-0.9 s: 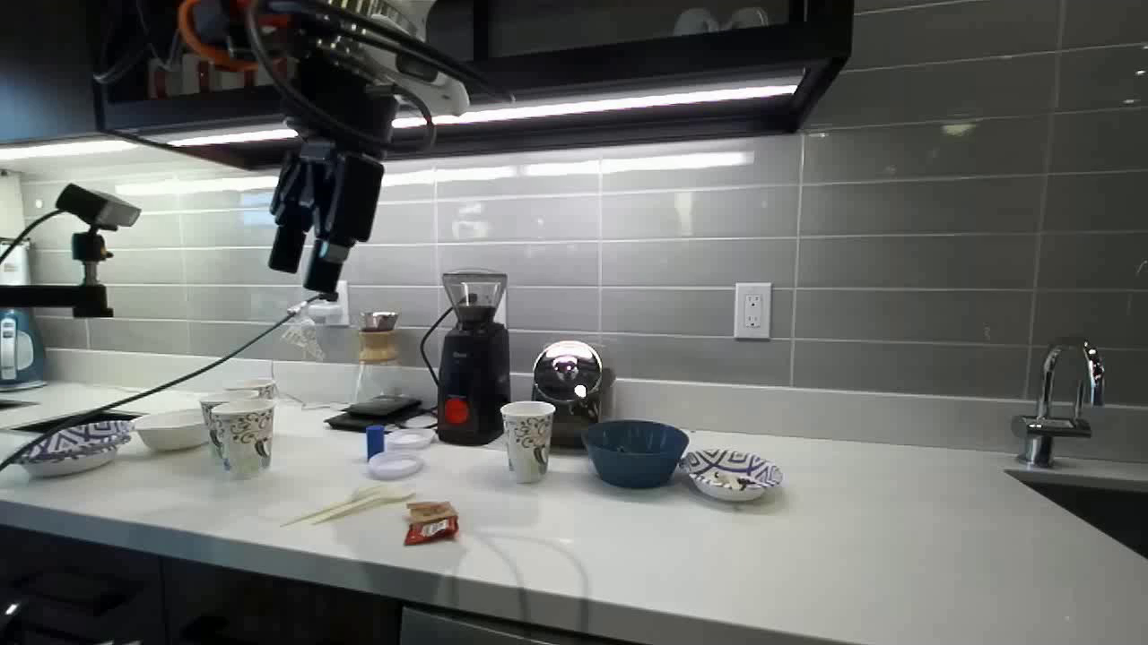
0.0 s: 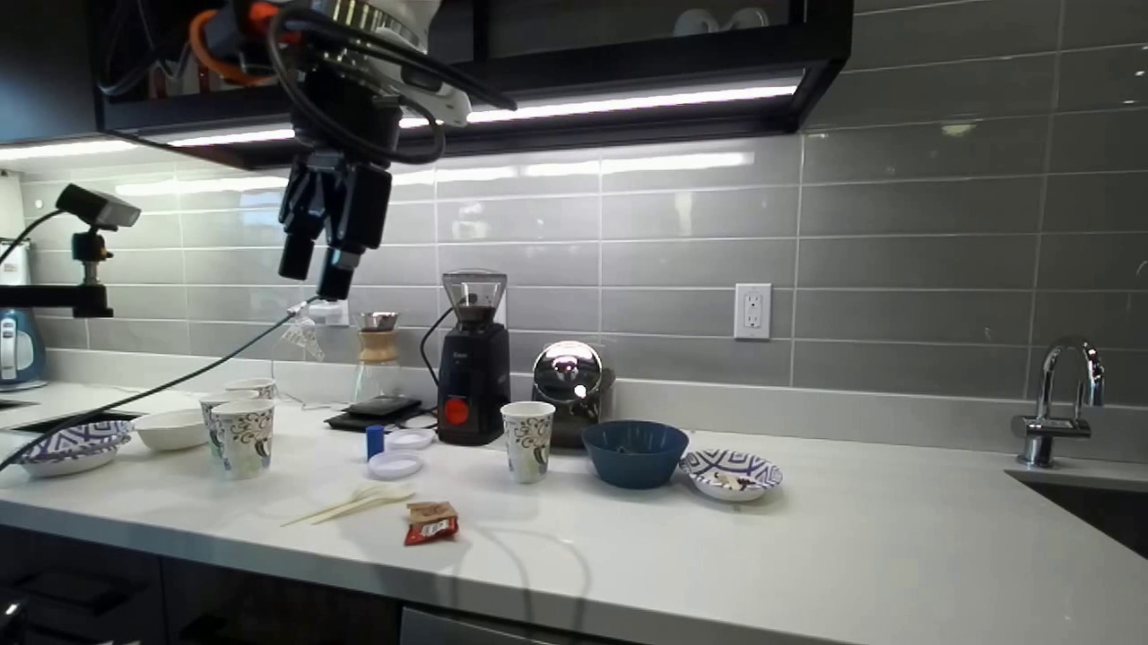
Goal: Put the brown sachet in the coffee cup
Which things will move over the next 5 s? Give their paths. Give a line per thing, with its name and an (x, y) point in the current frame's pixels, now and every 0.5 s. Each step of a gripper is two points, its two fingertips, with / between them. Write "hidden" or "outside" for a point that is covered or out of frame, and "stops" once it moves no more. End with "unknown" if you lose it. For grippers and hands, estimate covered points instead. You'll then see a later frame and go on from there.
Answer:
brown sachet: (430, 512) (430, 512) (430, 512) (430, 512) (430, 512) (430, 512) (430, 512) (430, 512) (435, 502) (452, 465) (470, 427)
gripper: (332, 296)/(297, 280) (382, 374)/(341, 350) (404, 448)/(366, 415) (402, 458)/(361, 424) (414, 460)/(377, 426) (414, 480)/(386, 458) (422, 489)/(397, 474) (433, 506)/(410, 494) (431, 514)/(419, 507) (430, 505)/(429, 504) (454, 451)/(453, 451)

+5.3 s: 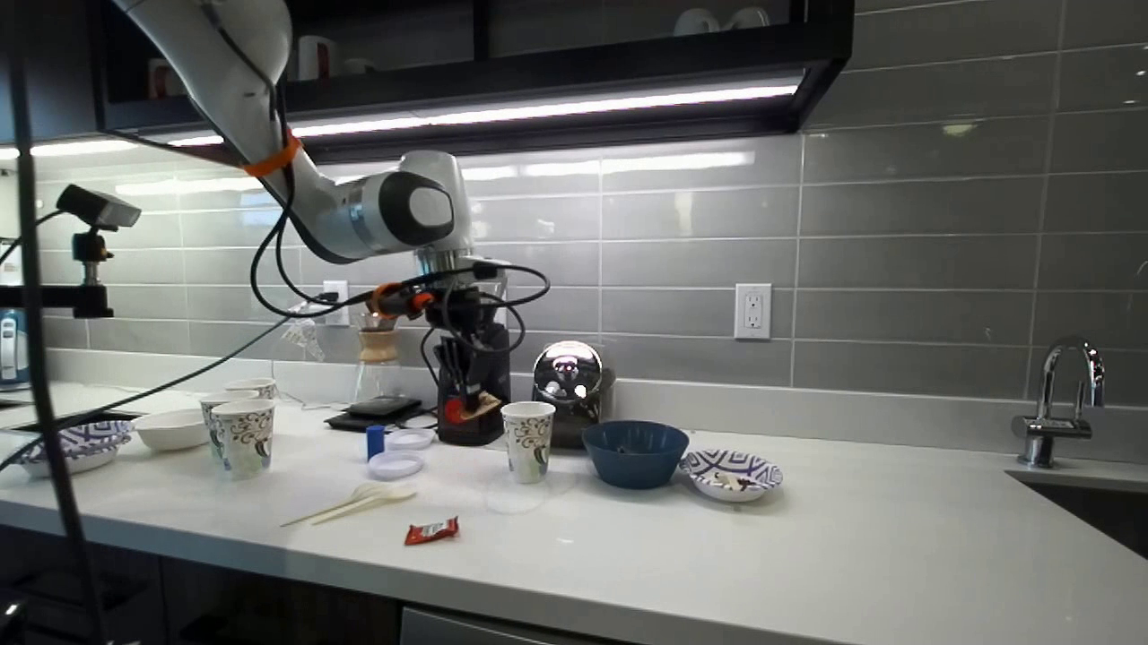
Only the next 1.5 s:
brown sachet: (479, 407) (506, 383) (524, 388) hidden
gripper: (472, 409)/(471, 409) (506, 373)/(504, 373) (517, 388)/(516, 388) (522, 379)/(501, 375)

